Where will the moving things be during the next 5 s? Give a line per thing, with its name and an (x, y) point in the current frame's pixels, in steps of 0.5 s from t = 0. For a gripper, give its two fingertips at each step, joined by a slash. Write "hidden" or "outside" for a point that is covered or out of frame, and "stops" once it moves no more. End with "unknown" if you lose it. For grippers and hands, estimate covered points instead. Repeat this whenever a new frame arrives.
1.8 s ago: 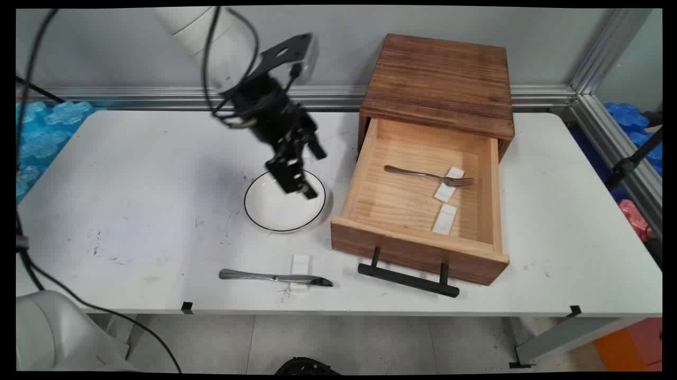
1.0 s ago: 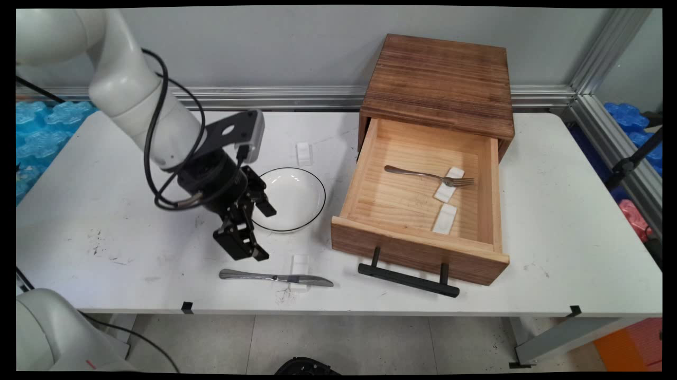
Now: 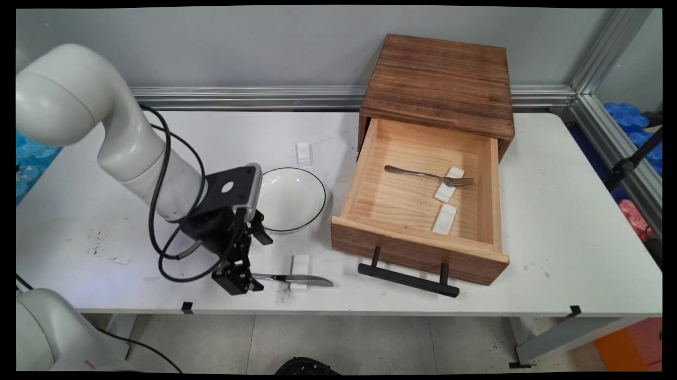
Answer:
silver table knife: (276, 278) (276, 278) (276, 278) (276, 278) (276, 278) (276, 278) (274, 280) (274, 281) (278, 273) (284, 250) (305, 224)
black robot gripper: (260, 288)/(270, 242) (260, 293)/(271, 247) (263, 291)/(274, 246) (268, 290)/(277, 245) (270, 290)/(279, 246) (270, 289)/(278, 250) (270, 287)/(275, 266) (271, 285)/(274, 277) (275, 277)/(278, 269) (280, 255)/(284, 246) (298, 228)/(301, 219)

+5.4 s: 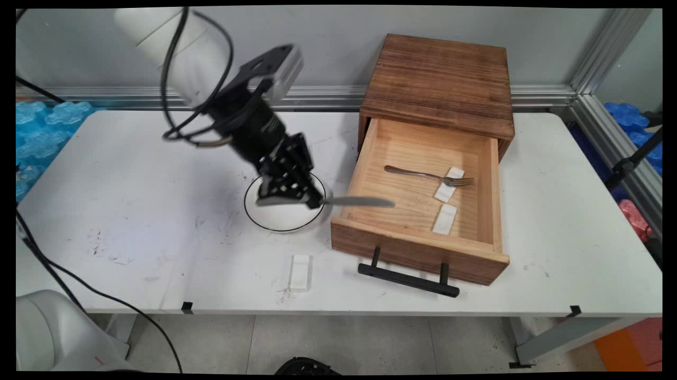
silver table knife: (325, 202) (370, 171) (408, 158) (422, 176) (425, 193) (429, 205) (429, 209) (428, 211) (426, 213) stops
black robot gripper: (316, 206)/(319, 197) (360, 175)/(363, 167) (398, 164)/(401, 155) (412, 179)/(415, 171) (416, 196)/(418, 189) (420, 207)/(422, 200) (420, 212)/(423, 204) (419, 213)/(422, 206) (417, 215)/(420, 208) stops

